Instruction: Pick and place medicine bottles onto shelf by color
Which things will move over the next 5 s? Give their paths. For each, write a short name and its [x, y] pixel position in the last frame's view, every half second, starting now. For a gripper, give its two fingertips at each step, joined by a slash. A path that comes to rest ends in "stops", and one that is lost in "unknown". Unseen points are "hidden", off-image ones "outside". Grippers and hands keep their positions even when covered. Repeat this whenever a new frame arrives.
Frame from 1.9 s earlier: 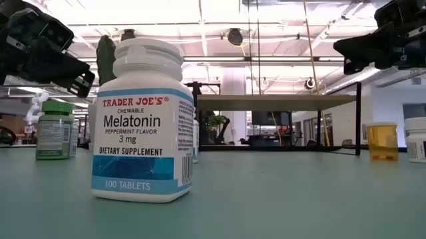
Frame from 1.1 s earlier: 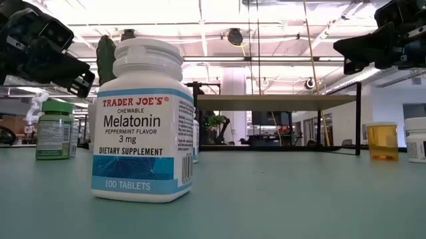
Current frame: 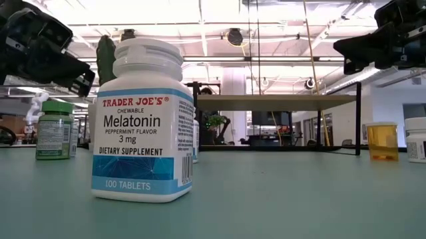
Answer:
white bottle with purple label: hidden hidden hidden hidden hidden hidden hidden hidden hidden [198, 45] [231, 38]
robot's left gripper: [87, 68]/[85, 67] [93, 62]/[92, 61] [96, 29]/[95, 29] [115, 35]/[114, 34] [153, 64]/[147, 56] [159, 79]/[150, 70] [162, 52]/[151, 41] [156, 78]/[146, 73] [160, 101]/[154, 99] [184, 58]/[176, 56] outside
robot's right gripper: [336, 57]/[334, 58] [326, 57]/[325, 59] [307, 56]/[305, 62] [295, 39]/[292, 48] [294, 33]/[291, 43] [291, 38]/[288, 50] [290, 40]/[286, 52] [291, 38]/[286, 51] [291, 39]/[287, 52] [289, 47]/[283, 61] [272, 31]/[256, 56]

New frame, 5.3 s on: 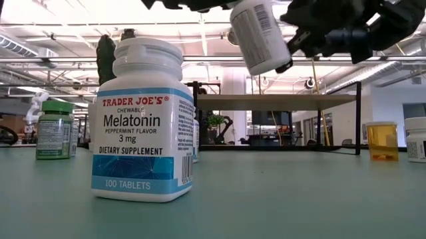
white bottle with purple label: [258, 32] [252, 44] [248, 52] [256, 48] [258, 43] [258, 42] [258, 40] [235, 49] [218, 64] [217, 78] [216, 80]
robot's left gripper: outside [261, 3]/[248, 3] [247, 36]/[253, 32] [249, 21]/[260, 11] [247, 25]/[258, 16] [250, 19]/[263, 7] [250, 20]/[259, 14] [216, 30]/[222, 28] [210, 47]/[213, 43] [216, 66]/[219, 62] [213, 68]/[217, 65]
robot's right gripper: [275, 20]/[250, 51] [265, 41]/[248, 63] [243, 68]/[248, 72] [251, 61]/[262, 64] [250, 58]/[262, 62] [250, 55]/[261, 59] [250, 55]/[262, 58] [273, 29]/[287, 34] [273, 26]/[284, 34] [271, 33]/[281, 40] [270, 30]/[279, 40]

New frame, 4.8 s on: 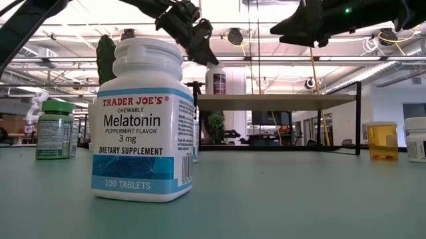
green caffeine bottle: [55, 131] [55, 131] [55, 131] [55, 131] [55, 131] [55, 131] [55, 131] [55, 131] [64, 124] [123, 86] [208, 50]
robot's left gripper: [215, 67]/[218, 63] [210, 60]/[216, 57] [211, 47]/[204, 34] [197, 85]/[187, 81] [192, 106]/[178, 100] [121, 98]/[106, 92] [78, 98]/[61, 93] [65, 116]/[42, 116] [66, 116]/[48, 115] [131, 67]/[130, 59] [199, 48]/[206, 36]
robot's right gripper: [270, 31]/[279, 40] [270, 32]/[279, 40] [275, 28]/[282, 37] [276, 33]/[283, 44] [274, 36]/[281, 46] [273, 33]/[280, 43] [270, 30]/[275, 41] [270, 28]/[274, 39] [270, 27]/[274, 38] [263, 35]/[262, 49] [238, 30]/[238, 38]

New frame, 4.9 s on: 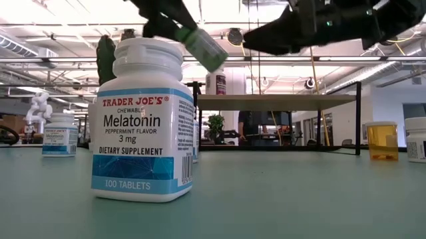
green caffeine bottle: [202, 48] [228, 60] [235, 44] [242, 29] [274, 11] [273, 13] [272, 15] [234, 50] [217, 71] [213, 79] [213, 81]
robot's left gripper: [191, 43]/[197, 31] [217, 52]/[225, 40] [222, 46]/[230, 32] [225, 39]/[226, 25] outside outside outside [224, 29]/[228, 26] [207, 61]/[212, 57] [212, 74]/[217, 72] [212, 73]/[218, 71]
robot's right gripper: [241, 36]/[242, 44] [228, 53]/[232, 58] [230, 61]/[233, 65] [248, 30]/[240, 44] [277, 12]/[261, 28] [277, 14]/[261, 30] [277, 13]/[260, 31] [263, 35]/[262, 51] [268, 27]/[267, 43] [268, 34]/[267, 48] [268, 35]/[267, 50]

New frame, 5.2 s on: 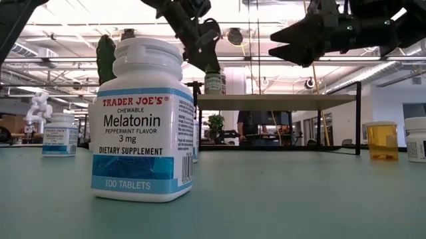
white melatonin bottle with blue label: [180, 135] [180, 135] [180, 135] [180, 135] [180, 135] [182, 135] [189, 120] [202, 85] [212, 60] [214, 71] [213, 75]
robot's left gripper: [211, 73]/[219, 70] [205, 34]/[211, 27] [194, 53]/[191, 44] [196, 79]/[187, 70] [193, 100]/[184, 98] [191, 117]/[182, 117] [194, 109]/[190, 108] [209, 69]/[207, 64] [216, 47]/[216, 46] [213, 66]/[214, 65] [215, 71]/[216, 71]
robot's right gripper: [270, 38]/[268, 52] [308, 53]/[300, 68] [294, 61]/[283, 74] [280, 70]/[274, 83] [279, 69]/[273, 80] [279, 69]/[273, 80] [279, 68]/[273, 80] [284, 77]/[277, 88] [283, 75]/[277, 89] [281, 69]/[275, 84] [281, 69]/[275, 83]

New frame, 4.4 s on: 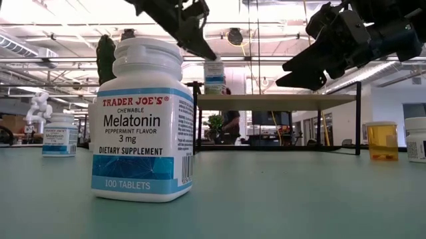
white melatonin bottle with blue label: [214, 70] [213, 74] [213, 78] [213, 79] stops
robot's left gripper: [215, 61]/[216, 60] [215, 72]/[216, 71] [213, 74]/[214, 74] [210, 75]/[213, 76] [208, 74]/[213, 75] [210, 73]/[214, 74] [203, 66]/[208, 67] [170, 40]/[178, 35] [128, 81]/[138, 81] [95, 102]/[103, 104] [85, 113]/[86, 114]
robot's right gripper: [280, 68]/[275, 84] [281, 69]/[275, 84] [281, 71]/[276, 85] [283, 74]/[277, 88] [284, 78]/[278, 91] [284, 77]/[278, 91] [285, 57]/[274, 75] [292, 50]/[274, 65] [275, 52]/[265, 61] stops

